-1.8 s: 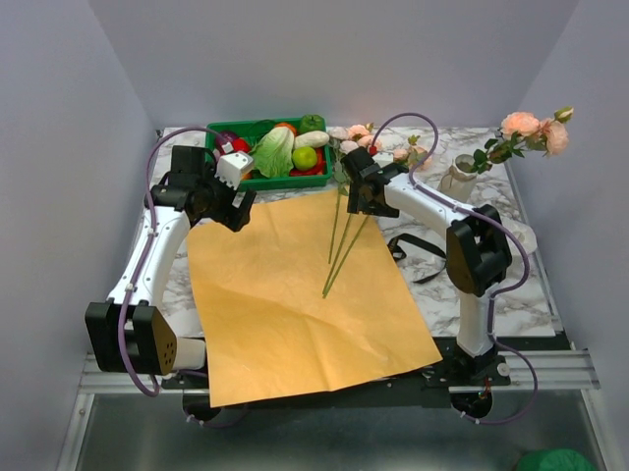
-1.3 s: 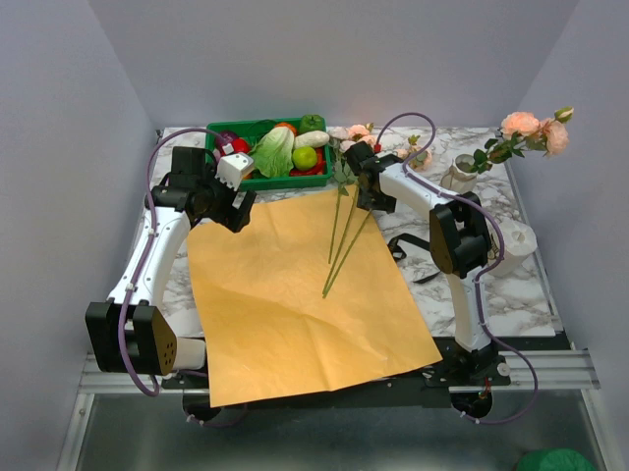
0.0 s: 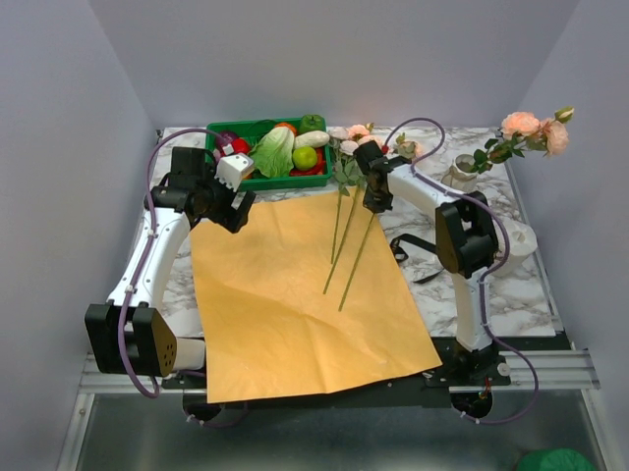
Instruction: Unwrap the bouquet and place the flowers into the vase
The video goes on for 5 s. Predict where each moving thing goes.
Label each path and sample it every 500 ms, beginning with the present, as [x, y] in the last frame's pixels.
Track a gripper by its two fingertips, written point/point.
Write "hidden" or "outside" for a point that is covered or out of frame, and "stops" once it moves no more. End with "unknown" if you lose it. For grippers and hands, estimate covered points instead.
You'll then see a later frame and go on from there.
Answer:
peach rose stem with pink bud: [381, 199] [411, 98] [458, 53] [507, 33] [510, 35] [502, 65] [486, 113] [451, 94] stops
robot's right gripper: [376, 211]/[376, 211] [396, 136]/[396, 136] [485, 45]/[485, 45] [509, 32]/[509, 32] [500, 55]/[500, 55] [468, 90]/[512, 98] [445, 143]/[485, 153] [394, 205]/[429, 211] [354, 223]/[372, 224] [350, 206]/[366, 208] [350, 216]/[361, 217]

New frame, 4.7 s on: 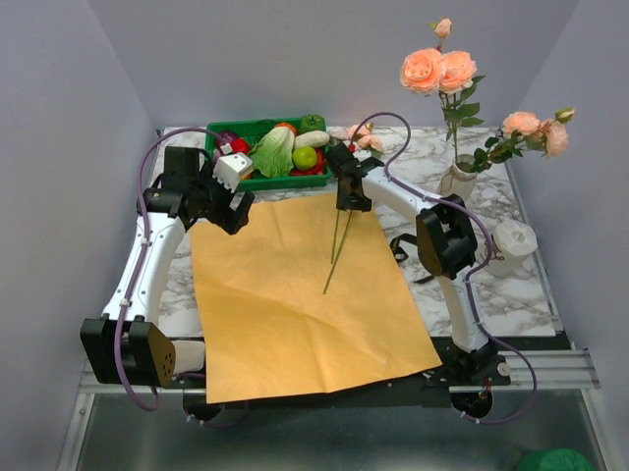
long peach rose stem: [357, 188] [358, 189] [372, 173] [425, 131] [493, 83] [560, 35] [579, 28] [527, 29] [495, 68] [490, 77] [494, 77]
robot's left gripper: [222, 200]/[248, 221] [222, 201]/[247, 222] [221, 202]/[247, 223] [220, 199]/[246, 219] [220, 197]/[246, 218] [220, 196]/[247, 216] [224, 194]/[249, 214] [226, 188]/[251, 207] stops
robot's right gripper: [347, 210]/[362, 211] [354, 215]/[358, 216] [368, 204]/[368, 204] [354, 194]/[354, 194] [325, 136]/[325, 136] [519, 81]/[519, 81] [544, 71]/[544, 71] [509, 71]/[509, 71] [484, 96]/[518, 105] [423, 155]/[463, 160] [340, 199]/[374, 196]

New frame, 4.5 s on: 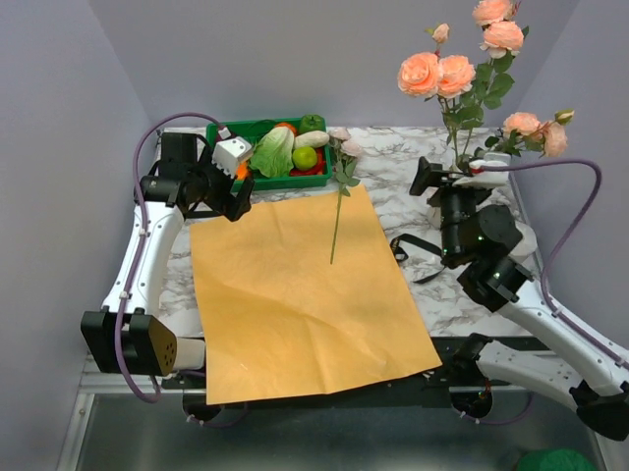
pale pink rose stem: [343, 179] [343, 179] [343, 179] [343, 179] [343, 179] [343, 181] [350, 194] [355, 204] [358, 211] [361, 218] [361, 184]
orange wrapping paper: [304, 299] [304, 299] [304, 299] [304, 299] [304, 299] [304, 299] [307, 313] [309, 319] stops
robot's right gripper: [423, 156]/[463, 160] [339, 199]/[374, 196] [342, 203]/[362, 203] [329, 204]/[346, 204] [336, 205]/[343, 205] [337, 205]/[344, 206] [343, 214]/[344, 214] [360, 236]/[363, 236] [355, 222]/[364, 222] [361, 223]/[364, 223] [361, 189]/[361, 189]

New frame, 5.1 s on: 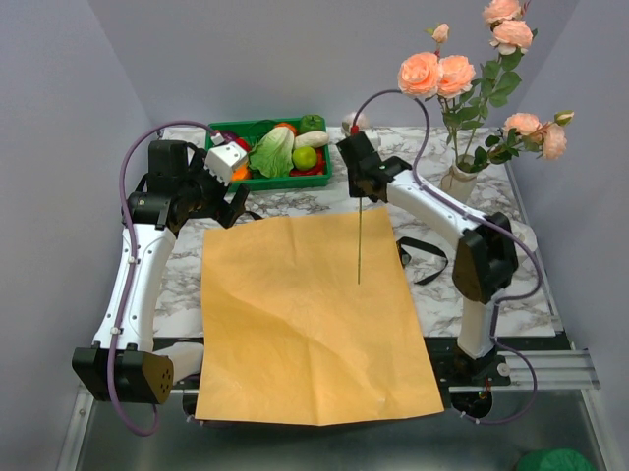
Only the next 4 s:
pale pink rose stem: [361, 179] [376, 105] [441, 58] [523, 55] [516, 56] [517, 64] [493, 103] [482, 120] [482, 122]
robot's right gripper: [360, 188]/[360, 188] [338, 145]/[338, 145] [443, 88]/[443, 88] [502, 78]/[502, 78] [513, 65]/[513, 65] [508, 70]/[508, 70] [488, 103]/[507, 107] [458, 129]/[501, 139] [434, 192]/[471, 191]

